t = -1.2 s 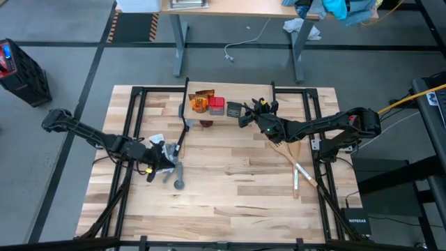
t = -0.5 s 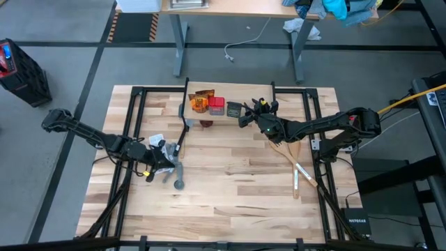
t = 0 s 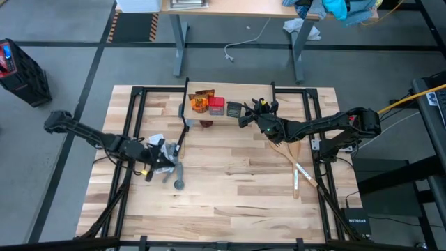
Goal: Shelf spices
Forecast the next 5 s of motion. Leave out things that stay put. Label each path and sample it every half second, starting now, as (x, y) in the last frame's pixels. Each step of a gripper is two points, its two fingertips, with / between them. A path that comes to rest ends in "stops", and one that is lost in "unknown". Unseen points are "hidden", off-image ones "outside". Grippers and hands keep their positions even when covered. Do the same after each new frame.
robot's left gripper: (175, 166)/(175, 166) (171, 161)/(171, 161) stops
robot's right gripper: (245, 103)/(252, 100) (245, 103)/(252, 100) (245, 103)/(252, 100) (244, 104)/(251, 101) (244, 104)/(251, 101) (245, 103)/(253, 99) (244, 99)/(261, 93) (253, 99)/(270, 92) (270, 108)/(285, 98) (275, 131)/(282, 116) (280, 122)/(289, 111)

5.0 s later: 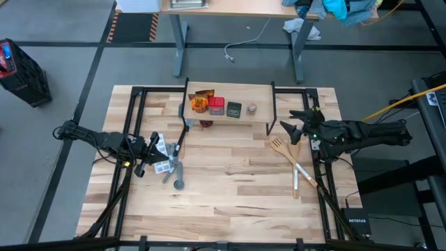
robot's right gripper: (280, 122)/(290, 112) (286, 128)/(292, 116) (286, 138)/(287, 124) (289, 146)/(286, 129) (284, 152)/(280, 136) (282, 156)/(277, 139) (279, 159)/(275, 143) (277, 151)/(276, 136) stops

